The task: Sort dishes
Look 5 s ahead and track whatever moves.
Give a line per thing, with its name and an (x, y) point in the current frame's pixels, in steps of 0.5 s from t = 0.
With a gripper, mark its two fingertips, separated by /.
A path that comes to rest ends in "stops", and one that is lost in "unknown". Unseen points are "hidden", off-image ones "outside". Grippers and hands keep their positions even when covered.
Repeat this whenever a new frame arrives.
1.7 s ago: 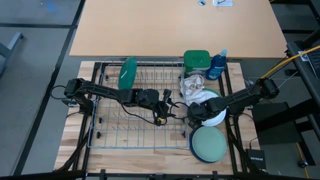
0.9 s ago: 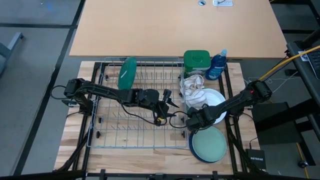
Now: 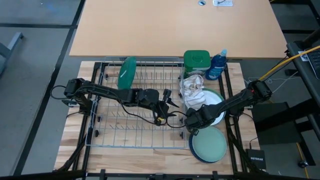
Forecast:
white plate: (206, 108) (206, 108) (206, 108) (206, 109) (206, 109) (206, 105) (206, 104) (206, 104) (205, 104) (203, 103) (202, 102)
robot's left gripper: (179, 108)/(176, 115) (179, 108)/(176, 115) (179, 108)/(177, 115) (182, 102)/(180, 110) (182, 100)/(180, 108) (182, 100)/(180, 108) (183, 101)/(181, 109) (185, 98)/(183, 106) (187, 101)/(185, 108) (192, 101)/(190, 108) (190, 103)/(187, 110)
robot's right gripper: (196, 122)/(198, 120) (198, 121)/(199, 120) (200, 117)/(201, 117) (200, 117)/(201, 116) (201, 115)/(202, 115) (202, 113)/(202, 112) (202, 111)/(203, 111) (202, 112)/(203, 111) (202, 112)/(202, 112) (200, 112)/(200, 111) (198, 112)/(198, 112)

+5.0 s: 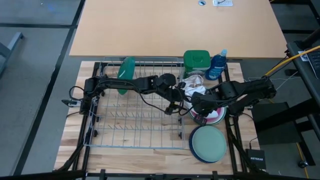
white plate: (202, 102) (202, 102) (202, 101) (203, 99) (203, 98) stops

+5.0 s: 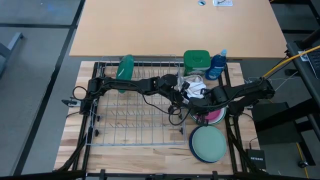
white plate: (201, 96) (205, 105) (209, 115) (211, 116) (209, 107) (207, 90) (206, 74) (191, 60) (174, 51) (166, 58) (167, 58)
robot's left gripper: (194, 104)/(191, 107) (196, 101)/(194, 105) (196, 101)/(194, 106) (196, 108)/(194, 112) (190, 105)/(188, 109) (174, 89)/(173, 93) (159, 77)/(158, 81) (150, 70)/(150, 75) (145, 69)/(145, 74) stops
robot's right gripper: (199, 111)/(199, 111) (205, 121)/(205, 120) (208, 127)/(208, 126) (211, 124)/(211, 123) (215, 114)/(215, 113) (212, 104)/(212, 104) (210, 84)/(210, 84) (197, 67)/(197, 67) (175, 59)/(175, 59) (166, 61)/(166, 61) (167, 60)/(168, 60)

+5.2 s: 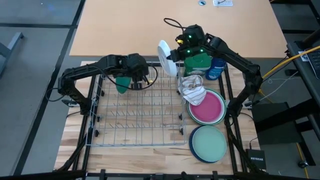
white plate: (167, 58) (165, 65) (167, 66) (167, 65) (167, 67) (167, 66) (167, 67) (165, 69) (166, 67) (169, 68) (171, 67)
wire dish rack: (139, 100) (139, 100) (139, 100) (139, 100) (139, 100) (139, 100) (139, 100) (139, 100) (140, 100) (142, 97) (145, 94)
dark green plate: (125, 73) (125, 73) (125, 73) (125, 73) (125, 73) (125, 73) (125, 73) (125, 73) (125, 73) (128, 69) (130, 67)
robot's right gripper: (167, 58)/(167, 58) (165, 64)/(165, 64) (167, 65)/(167, 65) (168, 63)/(168, 63) (167, 65)/(167, 65) (167, 65)/(167, 65) (166, 66)/(166, 66) (163, 70)/(163, 69) (164, 66)/(165, 66) (168, 67)/(169, 66) (170, 65)/(171, 65)

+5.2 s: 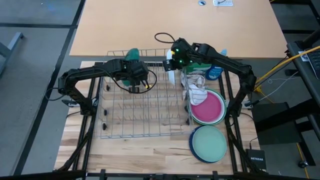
robot's left gripper: (139, 75)/(139, 79) (139, 75)/(139, 79) (139, 75)/(139, 79) (139, 75)/(139, 79) (139, 76)/(139, 80) (141, 81)/(141, 85) (139, 95)/(139, 99) (148, 102)/(148, 106) stops
robot's right gripper: (170, 66)/(171, 66) (171, 64)/(172, 64) (172, 65)/(175, 64) (176, 63)/(182, 60) (184, 68)/(189, 64) (187, 70)/(191, 65) (190, 87)/(193, 81) (195, 104)/(197, 98) (218, 113)/(219, 107) (217, 119)/(217, 114) (212, 120)/(212, 116)

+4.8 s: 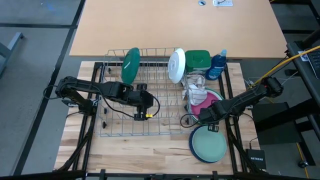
pink plate: (206, 107) (206, 106) (206, 105) (207, 107) (207, 109) (207, 111) (199, 95) (176, 78) (142, 99) (122, 109) (117, 111)
robot's left gripper: (151, 101)/(150, 106) (151, 101)/(150, 106) (151, 101)/(150, 106) (151, 101)/(150, 106) (151, 101)/(150, 105) (151, 96)/(151, 100) (143, 89)/(144, 94) (131, 82)/(132, 87) (121, 80)/(123, 84) (111, 74)/(113, 78) (107, 72)/(109, 77)
robot's right gripper: (212, 120)/(213, 116) (209, 121)/(209, 118) (207, 119)/(208, 116) (205, 118)/(205, 117) (206, 119)/(206, 118) (206, 125)/(206, 125) (199, 108)/(200, 108) (180, 97)/(180, 96) (150, 118)/(150, 118) (126, 128)/(126, 128) (119, 121)/(119, 121)

